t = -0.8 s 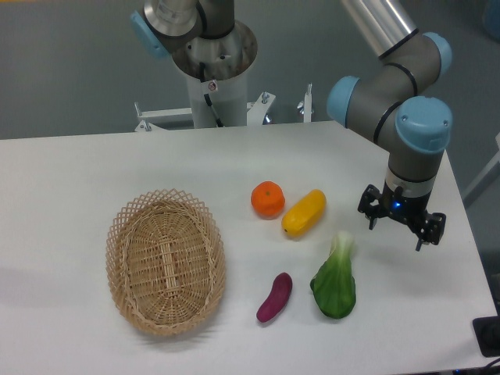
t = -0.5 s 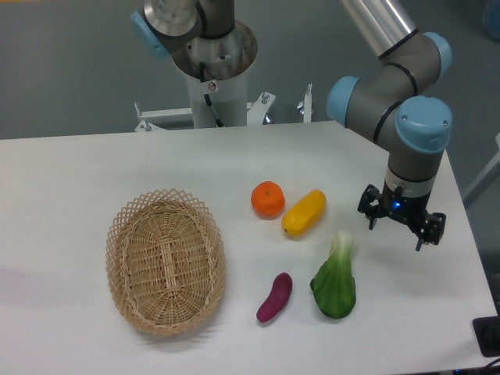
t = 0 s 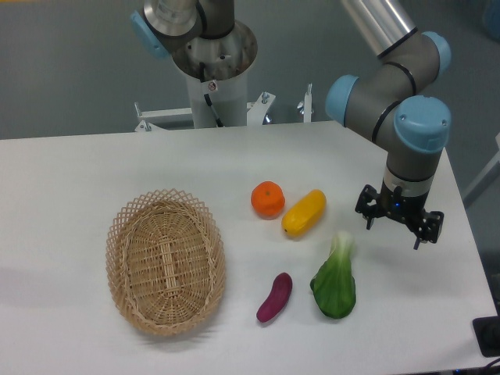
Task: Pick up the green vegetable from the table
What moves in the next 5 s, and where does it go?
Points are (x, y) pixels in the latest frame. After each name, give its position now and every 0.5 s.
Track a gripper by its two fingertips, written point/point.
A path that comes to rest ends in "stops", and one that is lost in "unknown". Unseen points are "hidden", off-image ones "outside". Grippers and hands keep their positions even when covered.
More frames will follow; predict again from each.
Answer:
green bok choy: (335, 281) (335, 281) (335, 281) (335, 281) (338, 282) (343, 284) (356, 288) (359, 292) (352, 292) stops
gripper: (415, 244)/(372, 225) (389, 249)/(347, 234) (368, 246)/(329, 229) (361, 249)/(323, 233) (358, 252)/(326, 238) (352, 250)/(336, 244) (379, 252)/(362, 245) (374, 260)/(354, 254) (360, 255)/(339, 250) stops

